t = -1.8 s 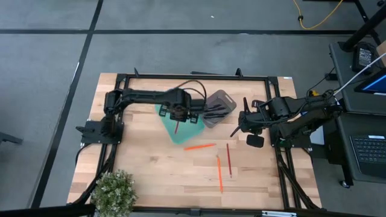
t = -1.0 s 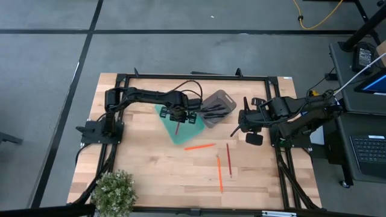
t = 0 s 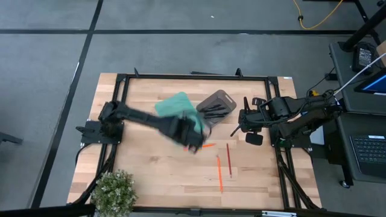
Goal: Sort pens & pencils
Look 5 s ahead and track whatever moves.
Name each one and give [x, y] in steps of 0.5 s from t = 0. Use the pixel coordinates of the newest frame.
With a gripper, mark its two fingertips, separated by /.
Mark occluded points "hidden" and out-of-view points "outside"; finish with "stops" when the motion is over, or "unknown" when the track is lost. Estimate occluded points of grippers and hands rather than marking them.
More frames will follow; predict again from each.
orange pencil: [200, 146] [200, 146] [200, 146] [200, 146] [200, 146] [200, 146] [199, 146] [197, 147] [198, 151] [199, 153] [199, 155]
robot's left gripper: [184, 137]/[186, 138] [181, 161]/[182, 163] [195, 146]/[195, 149] [201, 142]/[201, 144] [201, 145]/[201, 147] [201, 144]/[201, 147] [201, 145]/[201, 148] [200, 148]/[200, 151] [200, 152]/[200, 153] [201, 157]/[201, 158] [202, 156]/[202, 157]
robot's right gripper: [248, 125]/[248, 122] [230, 121]/[229, 117] [221, 101]/[222, 97] [222, 95]/[223, 91] [223, 89]/[223, 85] [223, 89]/[223, 85] [223, 90]/[224, 86] stops

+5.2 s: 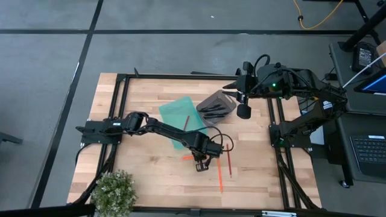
orange pencil: [199, 156] [196, 149] [192, 141] [190, 134] [191, 129] [192, 125] [183, 130] [185, 127] [180, 125] stops
robot's left gripper: [201, 155]/[201, 156] [203, 153]/[203, 154] [201, 145]/[201, 146] [193, 131]/[194, 132] [193, 120]/[193, 121] [192, 121]/[193, 121] [182, 126]/[183, 127] [185, 123]/[186, 123] [184, 123]/[186, 124] [192, 132]/[194, 133] [207, 171]/[207, 172]
robot's right gripper: [223, 92]/[223, 88] [222, 92]/[223, 88] [222, 92]/[223, 88] [223, 93]/[223, 89] [230, 98]/[230, 94] [244, 111]/[244, 107] [246, 125]/[246, 121] [246, 126]/[245, 123] [246, 126]/[245, 123] [238, 124]/[238, 120] [240, 115]/[239, 111]

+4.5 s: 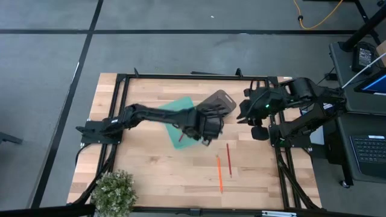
robot's left gripper: [192, 132]/[194, 133] [207, 171]/[207, 172] [222, 171]/[223, 172] [209, 155]/[208, 156] [209, 156]/[208, 157] [217, 156]/[216, 157] [217, 147]/[216, 148] [195, 137]/[194, 138] [194, 127]/[194, 128] [172, 103]/[172, 103] [168, 88]/[169, 89]
robot's right gripper: [238, 124]/[238, 120] [240, 115]/[239, 111] [237, 123]/[236, 119] [225, 125]/[223, 121] [220, 124]/[218, 120] [216, 113]/[216, 109] [216, 112]/[216, 108] [222, 118]/[222, 114] [235, 109]/[236, 105] [234, 115]/[235, 112] [233, 153]/[234, 151]

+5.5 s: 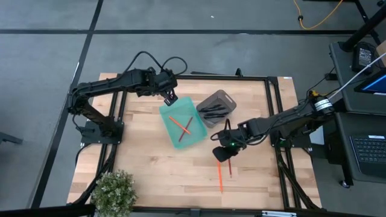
dark red pencil: [229, 160] [229, 160] [229, 160] [229, 160] [229, 160] [229, 160] [229, 160] [228, 160] [225, 157] [222, 154] [215, 156]
robot's right gripper: [220, 160]/[222, 159] [225, 159]/[227, 159] [227, 163]/[232, 161] [227, 168]/[232, 166] [227, 166]/[232, 164] [228, 164]/[231, 163] [228, 162]/[230, 162] [228, 161]/[229, 161] [227, 160]/[228, 159] [225, 157]/[226, 157] [218, 162]/[219, 161]

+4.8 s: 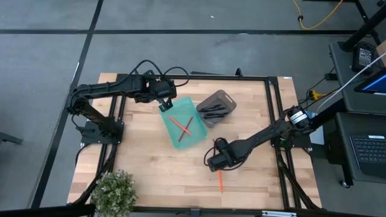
dark red pencil: [220, 155] [208, 157] [188, 131] [185, 121] [182, 122] [181, 123] [178, 123] stops
robot's left gripper: [163, 89]/[163, 89] [161, 85]/[161, 86] [159, 85]/[160, 86] [151, 77]/[152, 78] [147, 74]/[148, 75] [147, 74]/[148, 76] [147, 74]/[148, 76] [148, 77]/[149, 78] [149, 78]/[150, 79] stops
robot's right gripper: [222, 159]/[223, 158] [210, 162]/[211, 162] [193, 138]/[193, 137] [187, 126]/[188, 126] [185, 127]/[185, 126] [183, 126]/[184, 125] [180, 126]/[183, 124] [201, 158]/[203, 156] [211, 167]/[216, 163] [216, 171]/[221, 168] [216, 169]/[221, 166]

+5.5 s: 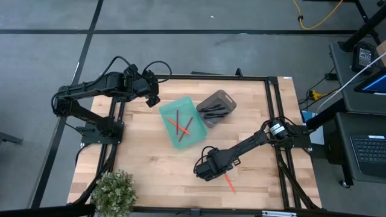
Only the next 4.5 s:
orange pencil: [226, 176] [226, 177] [225, 177] [220, 176] [220, 175] [217, 174] [213, 174] [209, 173] stops
robot's left gripper: [151, 81]/[152, 82] [151, 81]/[151, 82] [151, 81]/[151, 82] [151, 81]/[151, 82] [151, 81]/[151, 82] [150, 80]/[151, 82] [145, 72]/[146, 73] [143, 71]/[144, 72] [147, 77]/[148, 79] [148, 78]/[149, 80]
robot's right gripper: [219, 172]/[225, 169] [220, 172]/[224, 170] [221, 171]/[221, 171] [216, 169]/[216, 169] [217, 169]/[217, 169] [212, 160]/[212, 160] [196, 131]/[196, 131] [191, 130]/[192, 129] [198, 168]/[203, 165] [200, 180]/[205, 178]

